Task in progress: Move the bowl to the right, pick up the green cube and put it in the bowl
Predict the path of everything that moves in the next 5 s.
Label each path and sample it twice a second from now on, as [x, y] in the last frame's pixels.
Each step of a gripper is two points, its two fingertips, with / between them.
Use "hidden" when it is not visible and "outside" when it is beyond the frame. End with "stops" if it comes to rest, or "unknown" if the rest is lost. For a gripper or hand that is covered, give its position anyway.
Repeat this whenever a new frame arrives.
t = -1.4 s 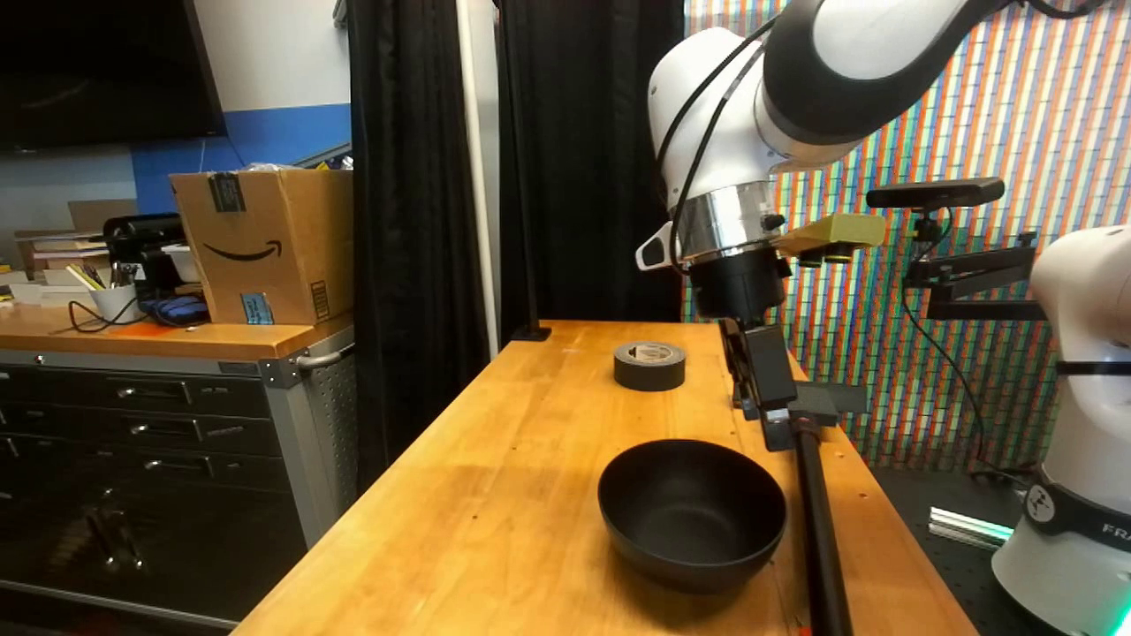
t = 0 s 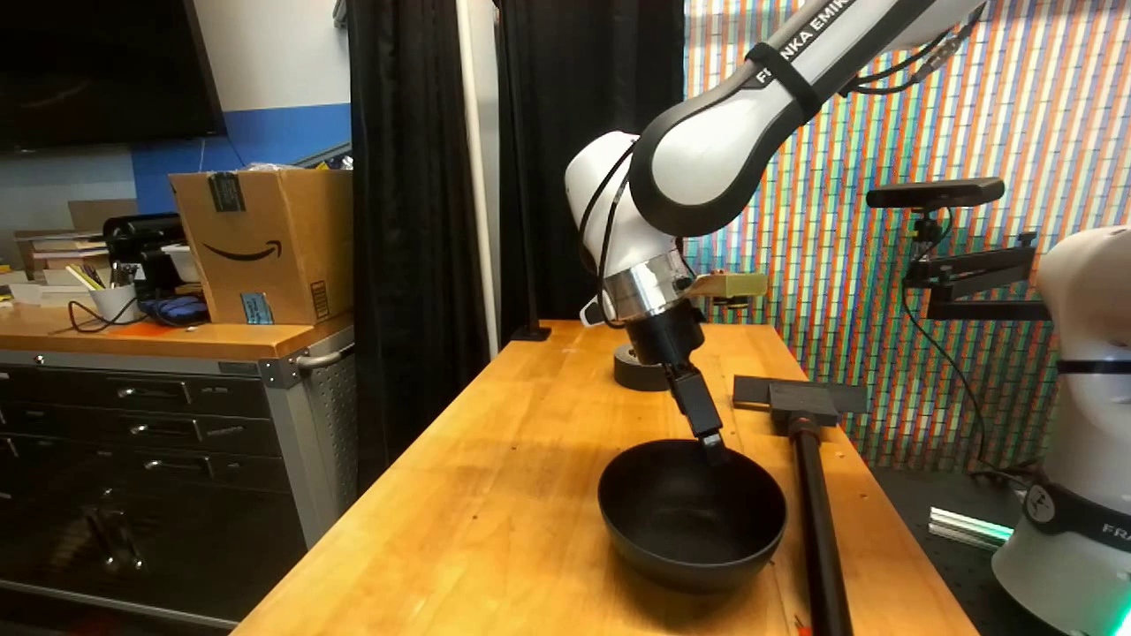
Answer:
black bowl: [693, 514] [695, 510] [691, 474] [653, 411] [641, 399] stops
gripper: [703, 435]/[721, 463] [707, 455]/[714, 470] [684, 424]/[684, 426] [661, 370]/[660, 372] [657, 363]/[656, 364] [661, 376]/[659, 379] [662, 374]/[658, 381] [662, 374]/[658, 381] [663, 372]/[654, 384] [642, 356]/[630, 383] [628, 387]/[626, 433]

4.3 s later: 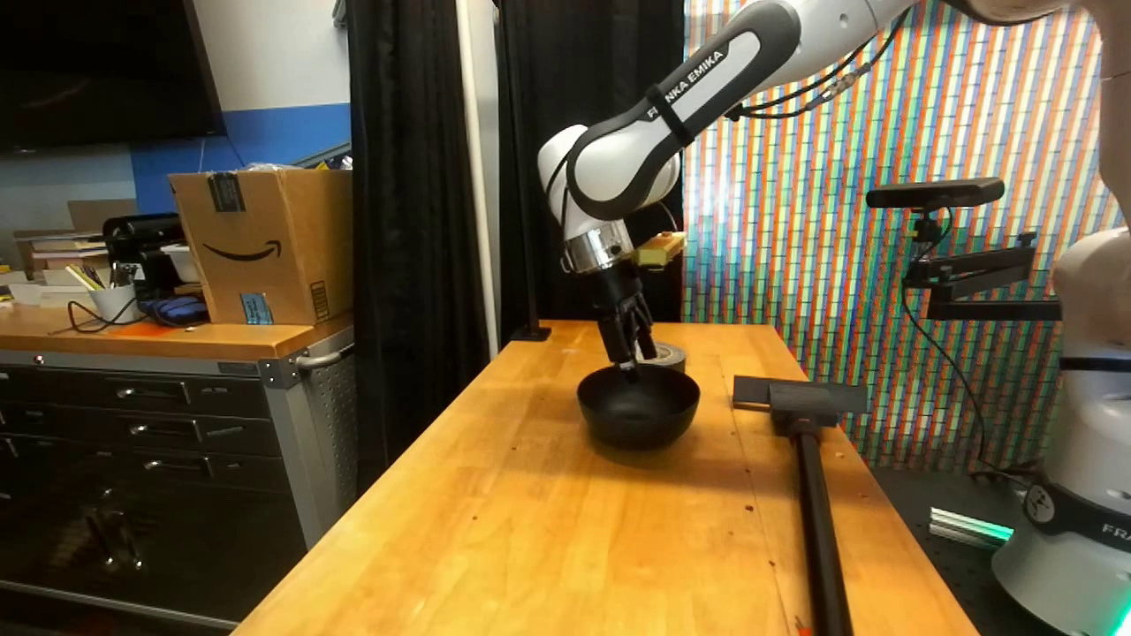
gripper: [651, 359]/[638, 382] [628, 370]/[622, 409] [629, 422]/[638, 479] [619, 460]/[636, 518] [601, 483]/[624, 541] [597, 540]/[637, 622] [577, 533]/[618, 616] [531, 539]/[562, 625] [515, 586]/outside [514, 586]/outside [522, 604]/outside

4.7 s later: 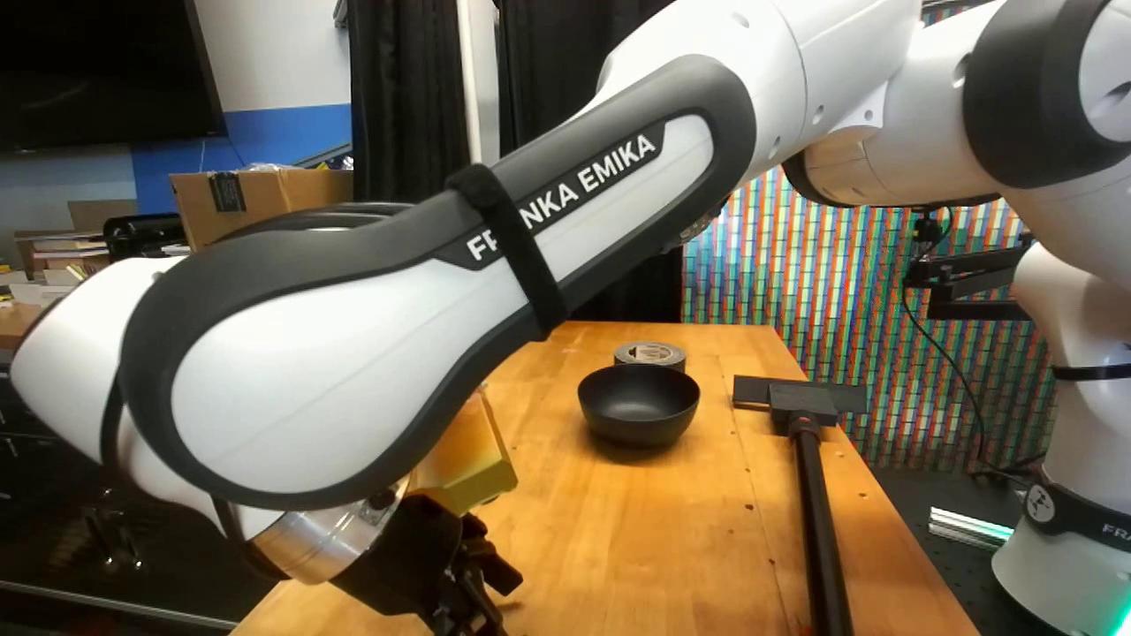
green cube: hidden hidden [512, 627] [501, 540] [496, 437] [546, 349] [605, 354] [660, 371] [667, 377] stops
gripper: [515, 587]/outside [529, 613]/outside [533, 616]/outside [516, 559]/[522, 592] [509, 428]/[509, 448] [559, 340]/[557, 351] [616, 355]/[611, 366] [676, 378]/[671, 391] stops

